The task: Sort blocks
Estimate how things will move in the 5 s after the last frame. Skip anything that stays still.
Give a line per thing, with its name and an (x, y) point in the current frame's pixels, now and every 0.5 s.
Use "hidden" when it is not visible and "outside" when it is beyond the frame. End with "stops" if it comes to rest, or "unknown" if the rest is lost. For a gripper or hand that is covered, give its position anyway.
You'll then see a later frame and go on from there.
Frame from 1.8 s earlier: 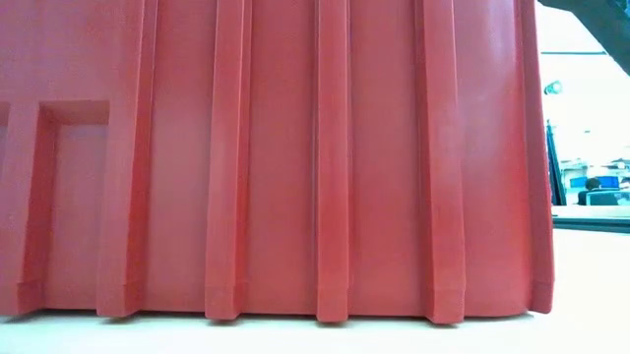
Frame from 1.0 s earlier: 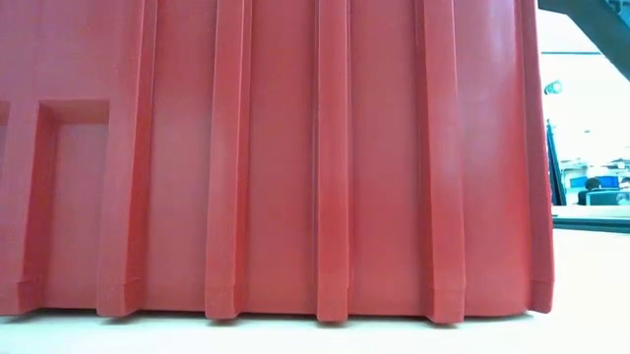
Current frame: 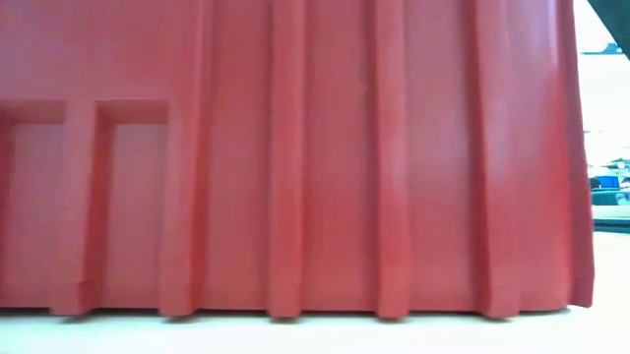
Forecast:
red plastic bin: (292, 157) (294, 157) (297, 157) (298, 156) (298, 156) (298, 156) (298, 156) (301, 156) (307, 156) (312, 154) (313, 153)

